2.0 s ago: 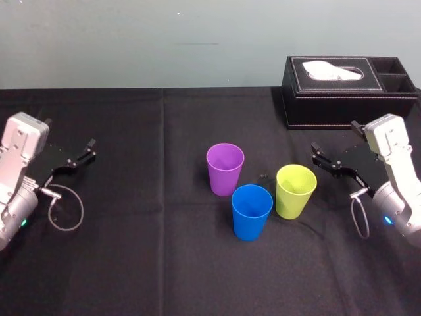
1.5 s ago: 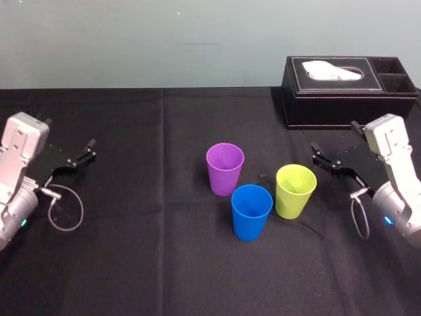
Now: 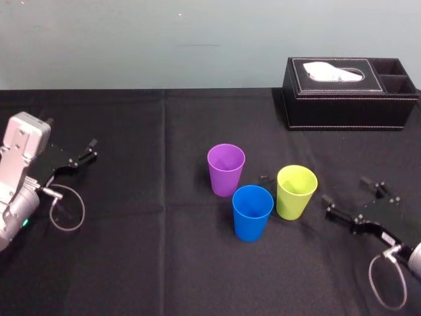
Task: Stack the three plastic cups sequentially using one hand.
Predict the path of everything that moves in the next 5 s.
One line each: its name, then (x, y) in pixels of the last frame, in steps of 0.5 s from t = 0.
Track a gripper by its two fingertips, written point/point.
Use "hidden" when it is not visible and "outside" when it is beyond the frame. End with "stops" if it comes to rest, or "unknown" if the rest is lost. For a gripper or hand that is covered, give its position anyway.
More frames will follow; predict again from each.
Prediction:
lime green plastic cup: (295, 192) (296, 192) (297, 192) (297, 192) (297, 192) (297, 192) (297, 192) (297, 183) (298, 163) (299, 143) (282, 137)
robot's right gripper: (323, 198)/(359, 183) (296, 211)/(329, 193) (289, 204)/(322, 186) (280, 200)/(313, 182) (275, 193)/(308, 176) (271, 190)/(304, 173) (271, 190)/(304, 173) (275, 187)/(301, 175) (275, 186)/(300, 173) (280, 142)/(306, 129) (250, 107)/(275, 96)

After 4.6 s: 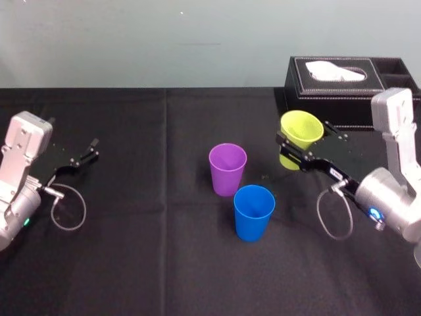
lime green plastic cup: (299, 139) (278, 136) (256, 134) (238, 132) (236, 135) (234, 138) (231, 141) (230, 144) (229, 148) (227, 151) (226, 157)
robot's right gripper: (277, 131)/(303, 120) (241, 106)/(265, 95) (221, 119)/(244, 106) (217, 129)/(240, 115) (213, 133)/(235, 119) (212, 135)/(235, 120) (210, 138)/(233, 123) (210, 141)/(232, 127) (210, 146)/(232, 131) (209, 151)/(231, 137) (209, 151)/(231, 136)

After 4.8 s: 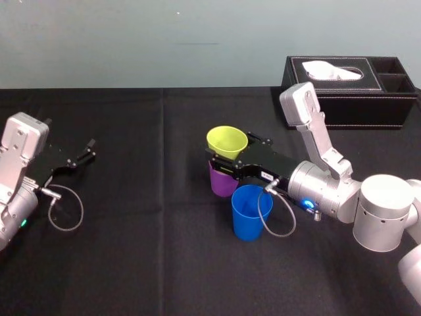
lime green plastic cup: (226, 153) (225, 163) (225, 165) stops
robot's right gripper: (209, 151)/(231, 136) (207, 153)/(234, 134) (206, 153)/(235, 134) (209, 140)/(239, 120) (225, 147)/(256, 126) (265, 179)/(295, 156) (277, 223)/(306, 197) (263, 244)/(292, 218) (249, 238)/(278, 213) (242, 231)/(272, 208) (239, 224)/(270, 201)

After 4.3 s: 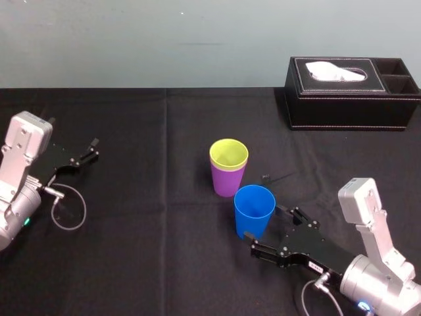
blue plastic cup: (253, 212) (253, 212) (253, 212) (253, 212) (253, 212) (254, 203) (255, 194) (253, 178) (246, 154) (239, 129) (234, 129)
robot's right gripper: (243, 234)/(274, 210) (242, 226)/(272, 204) (235, 220)/(266, 198) (232, 217)/(263, 194) (233, 216)/(262, 194) (236, 213)/(259, 196) (237, 206)/(260, 189) (241, 175)/(264, 157) (237, 150)/(260, 132) (222, 129)/(245, 111) (218, 123)/(240, 107)

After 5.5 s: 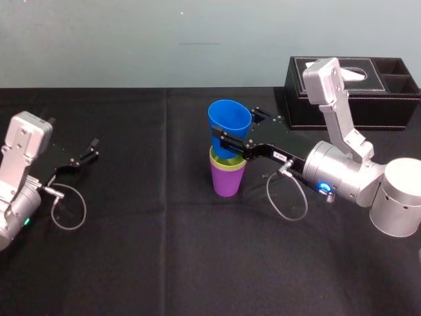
blue plastic cup: (228, 128) (228, 137) (227, 145) (226, 151) (224, 154) (224, 158) (224, 160) (225, 161) (226, 161) stops
robot's right gripper: (213, 128)/(234, 112) (212, 135)/(233, 119) (211, 145)/(232, 128) (211, 150)/(231, 134) (209, 154)/(230, 137) (206, 157)/(234, 134) (207, 152)/(235, 128) (223, 136)/(255, 116) (250, 126)/(287, 111) (271, 122)/(312, 112) (273, 130)/(313, 121)

